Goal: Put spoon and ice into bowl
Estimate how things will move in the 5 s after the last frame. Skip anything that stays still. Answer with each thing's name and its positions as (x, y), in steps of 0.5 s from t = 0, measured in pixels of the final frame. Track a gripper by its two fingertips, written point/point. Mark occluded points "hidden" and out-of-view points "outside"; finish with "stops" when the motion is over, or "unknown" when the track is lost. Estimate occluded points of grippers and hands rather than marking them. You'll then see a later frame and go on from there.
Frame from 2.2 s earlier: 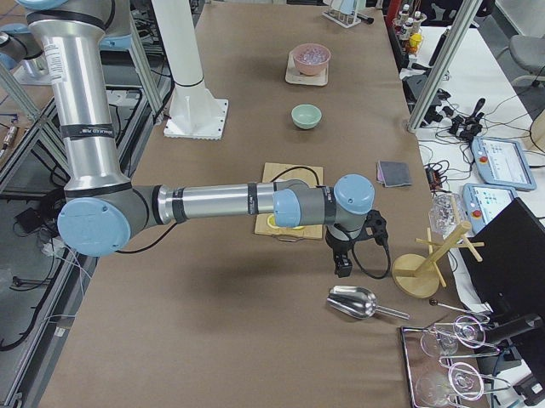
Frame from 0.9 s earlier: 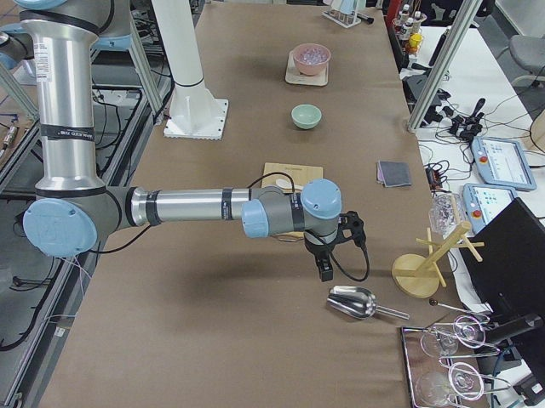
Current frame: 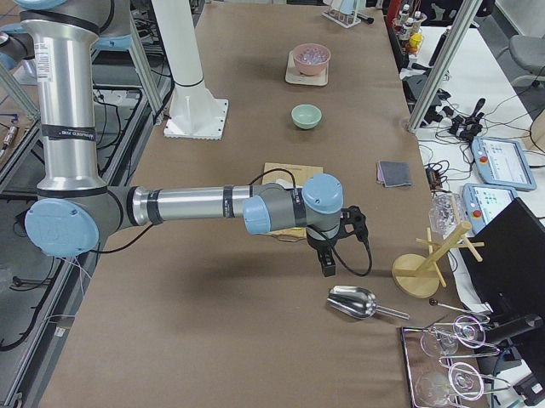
left gripper: (330, 276)/(329, 273) (331, 273)/(330, 270) (332, 270)/(331, 266) (332, 254)/(332, 251) (332, 234)/(332, 230) (323, 209)/(323, 206) (314, 197)/(314, 192) (304, 197)/(304, 190) (300, 195)/(300, 188) (299, 191)/(299, 187) (299, 187)/(299, 184)
right gripper: outside outside (316, 12)/(316, 10) (318, 22)/(318, 20) (320, 37)/(320, 34) (321, 42)/(321, 39) (321, 44)/(321, 42) stops

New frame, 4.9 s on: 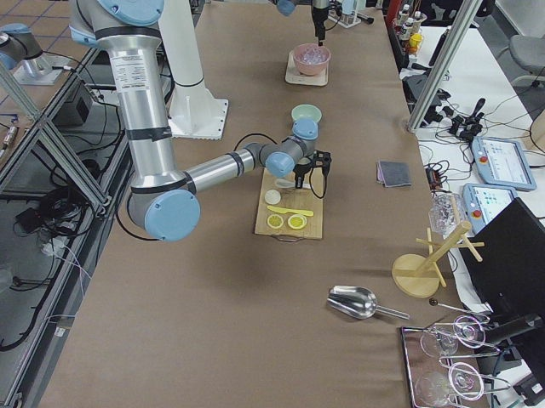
white spoon: (293, 184) (299, 160) (307, 128) (308, 124) (310, 121) (312, 119) (314, 117) (316, 115) (315, 117) (314, 119) hidden
left gripper: (299, 188)/(299, 185) (305, 164)/(305, 161) (312, 133)/(312, 130) (312, 127)/(312, 124) (311, 123)/(312, 120) (312, 121)/(314, 118) (313, 119)/(315, 116) (315, 117)/(317, 114) (310, 122)/(313, 119) (306, 127)/(309, 124) (305, 139)/(308, 136)
right gripper: (321, 46)/(321, 43) (319, 52)/(319, 49) (318, 56)/(318, 53) (317, 56)/(317, 54) (317, 56)/(317, 53) (318, 55)/(318, 53) (317, 60)/(317, 57) (314, 68)/(314, 65) (310, 75)/(310, 72) (307, 81)/(307, 79) (302, 91)/(302, 89)

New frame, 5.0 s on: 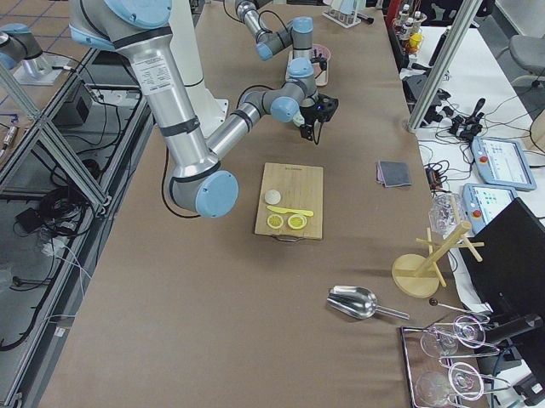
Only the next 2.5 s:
left gripper: (306, 140)/(308, 138) (312, 163)/(314, 161) (319, 187)/(319, 183) (325, 216)/(325, 212) (330, 247)/(330, 244) (335, 279)/(335, 275)
right gripper: (301, 93)/(301, 90) (310, 73)/(310, 71) (318, 54)/(318, 52) outside outside outside

